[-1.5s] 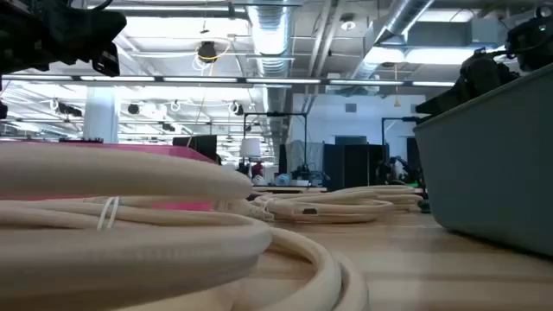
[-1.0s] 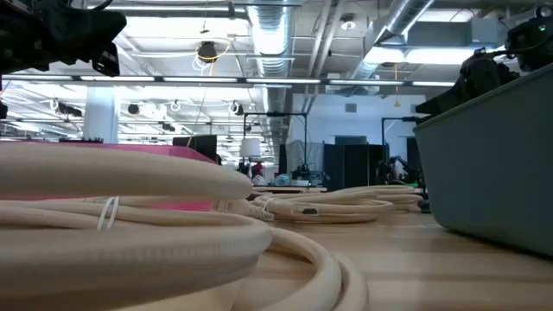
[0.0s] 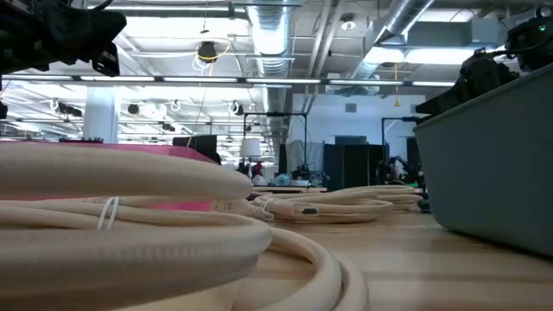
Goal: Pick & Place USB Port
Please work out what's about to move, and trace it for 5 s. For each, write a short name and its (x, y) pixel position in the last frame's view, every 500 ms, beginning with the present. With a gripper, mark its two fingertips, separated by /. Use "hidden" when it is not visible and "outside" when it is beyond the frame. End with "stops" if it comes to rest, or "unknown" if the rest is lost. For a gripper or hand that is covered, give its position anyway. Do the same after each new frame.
robot's left gripper: (124, 21)/(122, 19) (135, 30)/(133, 28) (135, 25)/(133, 23) (131, 9)/(129, 7) outside (140, 10)/(138, 7) outside (166, 22)/(165, 20) outside outside (175, 3)/outside
robot's right gripper: (416, 112)/(417, 123) (416, 112)/(417, 123) (415, 111)/(417, 124) (413, 82)/(414, 100) (424, 34)/(423, 55) (424, 43)/(427, 62) (423, 44)/(426, 65) (427, 51)/(436, 69) (421, 37)/(428, 56) (420, 29)/(426, 49) (421, 17)/(424, 39)

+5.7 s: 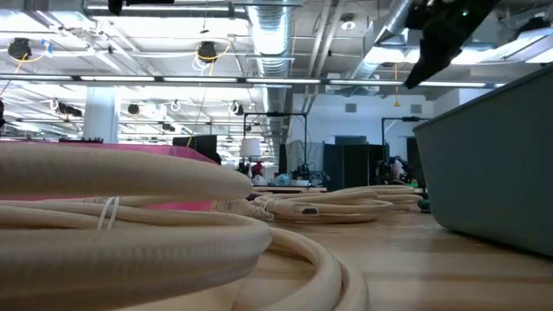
robot's right gripper: (406, 86)/(408, 87) (395, 91)/(395, 89) (404, 124)/(397, 119) (403, 155)/(396, 150) (384, 179)/(376, 171) (375, 192)/(369, 184) (378, 191)/(377, 189) (384, 190)/(384, 190) (363, 164)/(363, 164) (395, 165)/(391, 163) (385, 156)/(381, 156)

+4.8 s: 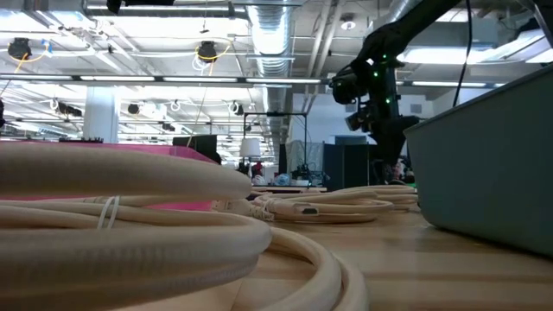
grey plastic bin: (492, 162) (492, 162) (492, 162) (492, 162) (492, 162) (492, 162) (492, 162) (492, 162) (492, 162) (505, 160) (512, 160)
robot's right gripper: (393, 165)/(387, 163) (387, 147)/(386, 147) (405, 162)/(402, 160) (407, 160)/(405, 158) (393, 159)/(386, 153) (401, 189)/(391, 184) (386, 184)/(378, 178) (389, 185)/(382, 180) (395, 185)/(390, 180) (394, 195)/(389, 191) (393, 192)/(391, 191)

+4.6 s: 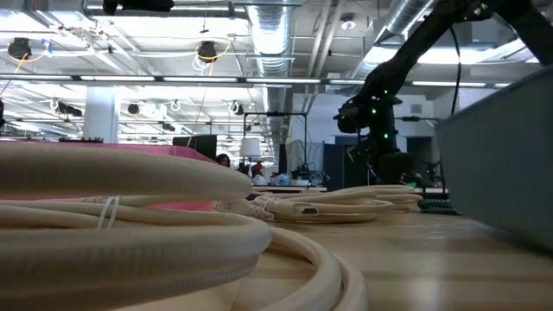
red coiled cable: hidden hidden hidden hidden hidden hidden hidden (381, 161) (385, 116) (369, 77) (340, 53)
grey plastic bin: (508, 159) (514, 161) (519, 162) stops
robot's left gripper: (172, 10)/(174, 6) (172, 10)/(174, 6) (172, 10)/(174, 6) (171, 10)/(174, 7) (171, 11)/(174, 7) (171, 11)/(173, 8) (171, 11)/(173, 8) (171, 11)/(173, 8) (171, 11)/(173, 8) (171, 11)/(173, 8) (200, 9)/(203, 4)
robot's right gripper: (391, 194)/(386, 189) (394, 192)/(393, 191) (400, 182)/(400, 182) (406, 180)/(406, 180) (398, 182)/(398, 182) (400, 189)/(399, 187) (404, 200)/(403, 199) (400, 175)/(400, 175) (399, 117)/(399, 117) (386, 88)/(386, 88) (349, 61)/(349, 61)

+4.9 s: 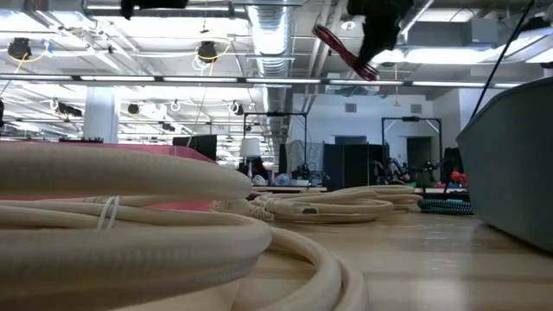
red coiled cable: (346, 55) (319, 42) (292, 28) (272, 19) (264, 16) (255, 13) (253, 12) (241, 17) (204, 33) (174, 82) (146, 140)
robot's left gripper: (189, 7)/(191, 1) outside outside outside outside outside outside outside outside (175, 63)/(175, 63) (151, 122)/(151, 121)
robot's right gripper: (356, 68)/(356, 68) (330, 35)/(330, 35) (291, 26)/(291, 26) (264, 14)/(264, 14) (252, 21)/(252, 21) (249, 15)/(249, 15) (249, 14)/(249, 14) (254, 5)/(256, 11) (294, 1)/(296, 5) outside outside

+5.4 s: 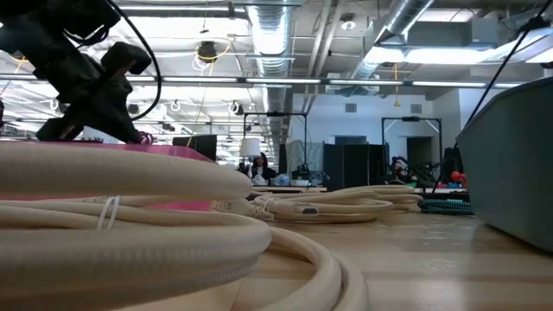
robot's left gripper: (137, 143)/(137, 142) (134, 146)/(140, 139) (193, 57)/(194, 52) outside outside outside outside outside outside stops
robot's right gripper: outside outside (368, 2)/(370, 4) outside (383, 20)/(385, 23) (374, 71)/(376, 72) (374, 127)/(381, 123) (393, 174)/(397, 169) (379, 184)/(385, 182) (378, 196)/(384, 194) (393, 210)/(394, 209)

